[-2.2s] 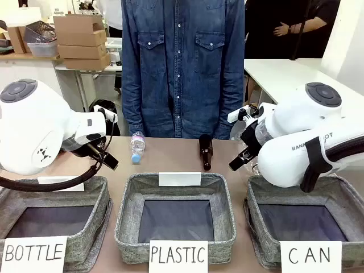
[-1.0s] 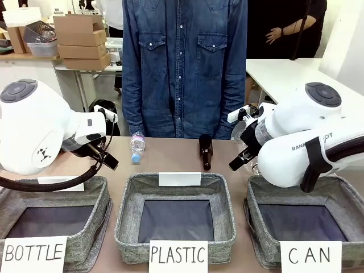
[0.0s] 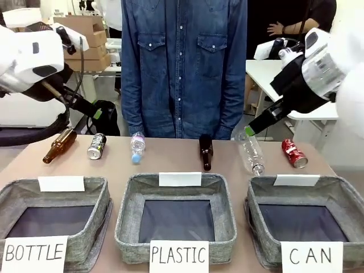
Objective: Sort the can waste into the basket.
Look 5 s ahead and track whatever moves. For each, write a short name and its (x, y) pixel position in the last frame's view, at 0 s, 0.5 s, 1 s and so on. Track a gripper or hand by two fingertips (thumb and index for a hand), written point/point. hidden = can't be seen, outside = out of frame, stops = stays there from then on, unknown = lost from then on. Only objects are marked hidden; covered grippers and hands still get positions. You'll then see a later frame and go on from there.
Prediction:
dark brown glass bottle: (206, 151) (206, 151) (206, 151) (206, 151) (205, 151) (191, 107) (176, 32) (177, 18) (156, 46) (111, 110) (66, 174)
hand on the left: outside outside outside outside outside outside outside (162, 81)/(164, 90) (155, 43)/(160, 56) (117, 107)/(115, 124) (80, 171)/(71, 191)
hand on the right: outside outside outside outside (201, 128)/(204, 137) (190, 101)/(187, 112) (185, 29)/(164, 43) (187, 18)/(164, 30) (188, 36)/(170, 49) (198, 75)/(188, 84) (208, 114)/(207, 119)
robot's left gripper: (97, 114)/(73, 98) (86, 109)/(79, 108) (4, 48)/(27, 78) (12, 41)/(35, 73) (2, 37)/(26, 69) (4, 38)/(28, 70) (4, 38)/(27, 70) (4, 38)/(27, 70) outside/(21, 66) outside outside
robot's right gripper: (271, 116)/(248, 129) (286, 102)/(270, 94) (336, 72)/(346, 32) (336, 75)/(344, 35) (339, 75)/(348, 35) (348, 112)/(330, 90) outside/(361, 106) outside/(350, 108) (331, 145)/(306, 134) (308, 147)/(287, 138) (300, 155)/(279, 147)

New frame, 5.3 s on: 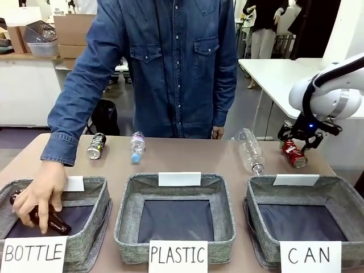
dark brown glass bottle: (39, 213) (44, 217) stops
small plastic bottle with blue cap: (137, 147) (137, 147) (137, 147) (137, 147) (137, 147) (137, 147) (137, 147) (145, 132) (161, 67) (172, 54) (170, 150)
dented red can: (294, 153) (293, 153) (299, 144) (316, 124) (331, 135) (340, 155) (337, 167) (330, 180) (320, 201) (315, 218) (315, 221)
hand on the left: (58, 209)/(44, 232) (76, 168)/(67, 183) (114, 111)/(114, 118) outside outside (134, 132)/(130, 136) (145, 138)/(135, 143) (155, 126)/(140, 135) (156, 61)/(165, 66) (158, 46)/(181, 59) (166, 140)/(170, 164)
hand on the right: (214, 138)/(218, 140) (213, 139)/(216, 143) (208, 139)/(212, 144) (201, 138)/(205, 143) (200, 138)/(204, 142) (203, 138)/(207, 143) (208, 139)/(211, 144) (211, 140)/(214, 145) (212, 140)/(215, 145) stops
robot's left gripper: outside outside outside outside (23, 148)/(46, 169) (4, 137)/(34, 160) stops
robot's right gripper: (292, 154)/(287, 153) (290, 153)/(289, 153) (297, 153)/(288, 150) (315, 125)/(305, 122) (337, 126)/(326, 122) (343, 157)/(333, 154) (342, 162)/(332, 161) (327, 180)/(319, 180) (331, 178)/(318, 179) (337, 174)/(318, 176) (324, 153)/(314, 131)

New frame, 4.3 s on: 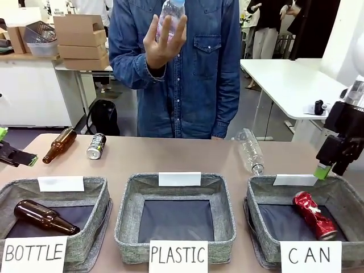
small plastic bottle with blue cap: (171, 20) (175, 104) (161, 219) (166, 218) (171, 217) stops
large clear plastic bottle: (250, 151) (250, 151) (250, 151) (250, 151) (250, 151) (250, 151) (250, 151) (250, 151) (250, 151) (234, 136) (193, 86)
hand on the left: (156, 16)/(184, 16) (162, 90)/(177, 122) (172, 216)/(159, 228) (162, 164)/(157, 173) (150, 125)/(150, 132) (134, 138)/(130, 144) (133, 138)/(130, 144) (137, 138)/(134, 144) (143, 138)/(139, 144) stops
hand on the right: (212, 140)/(216, 145) (213, 140)/(217, 145) (215, 138)/(218, 143) outside outside (197, 138)/(200, 143) (197, 138)/(201, 143) (199, 132)/(201, 137) (213, 129)/(221, 134) (222, 121)/(235, 131) (201, 75)/(184, 103)
robot's left gripper: (4, 138)/(34, 160) (4, 138)/(34, 160) (4, 138)/(34, 160) (4, 138)/(34, 160) (4, 138)/(34, 160) (4, 138)/(34, 160) (17, 143)/(40, 162) (80, 142)/(64, 146) (85, 138)/(65, 142) (98, 137)/(75, 138) (94, 131)/(70, 132)
robot's right gripper: (336, 175)/(318, 177) (327, 168)/(310, 159) (324, 128)/(329, 90) (319, 122)/(326, 82) stops

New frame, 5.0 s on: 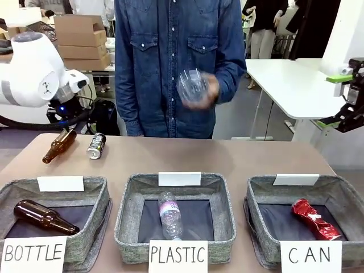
black Pepsi can: (97, 146) (97, 146) (96, 146) (96, 146) (95, 146) (92, 143) (71, 148) (38, 156) (40, 167) (160, 171) (286, 188)
small plastic bottle with blue cap: (171, 217) (171, 217) (171, 217) (166, 218) (153, 219) (144, 218) stops
large clear plastic bottle: (193, 86) (188, 20) (178, 124) (176, 196) (183, 215) stops
hand on the left: (143, 138)/(139, 144) outside outside outside outside outside outside outside outside outside (75, 146)/(52, 146)
hand on the right: (201, 75)/(184, 103) (200, 37)/(171, 47) (186, 114)/(180, 123) (182, 173)/(194, 184) (192, 189)/(208, 200) (193, 142)/(201, 147) (202, 137)/(205, 141) (199, 138)/(202, 142) (200, 138)/(204, 143) outside outside
robot's left gripper: (94, 131)/(70, 132) (110, 143)/(87, 147) (109, 152)/(87, 155) (98, 154)/(91, 155) (100, 154)/(90, 155) (104, 145)/(94, 146) (70, 164)/(64, 158) (25, 175)/(32, 159) (27, 185)/(32, 170) (143, 188)/(147, 168) (271, 201)/(273, 183)
robot's right gripper: (321, 122)/(328, 82) (321, 122)/(328, 82) (321, 122)/(328, 82) (321, 122)/(328, 82) (321, 122)/(328, 82) (321, 122)/(328, 82) (321, 122)/(329, 82) (321, 122)/(329, 82) (321, 122)/(329, 82) outside outside

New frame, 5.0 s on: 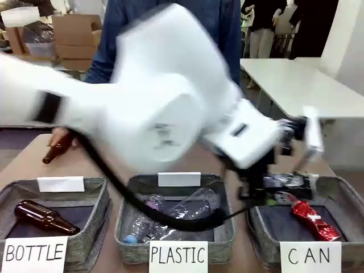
amber glass bottle: (60, 144) (110, 137) (157, 18) (155, 15) (77, 117) (24, 222) (23, 226) (22, 229) stops
black Pepsi can: (286, 188) (322, 185) (320, 185) (286, 214) stops
dented red can: (315, 221) (315, 221) (315, 221) (321, 220) (326, 220) stops
hand on the left: (75, 146)/(52, 146) (115, 129)/(99, 145) (145, 21)/(173, 16) (143, 20)/(171, 16) (85, 107)/(77, 130) (40, 212)/(26, 231) (73, 158)/(60, 173) (106, 104)/(94, 116) outside outside outside
robot's left gripper: (271, 201)/(273, 183) (305, 197)/(307, 181) (302, 200)/(304, 175) (300, 202)/(302, 171) (295, 209)/(299, 176) (287, 203)/(292, 168) (280, 201)/(286, 166) (222, 179)/(228, 147) (121, 151)/(120, 126) (2, 142)/(8, 144) outside
robot's right gripper: outside outside outside outside outside outside outside outside (338, 159)/(336, 120) (274, 127)/(274, 83) (274, 127)/(272, 87)

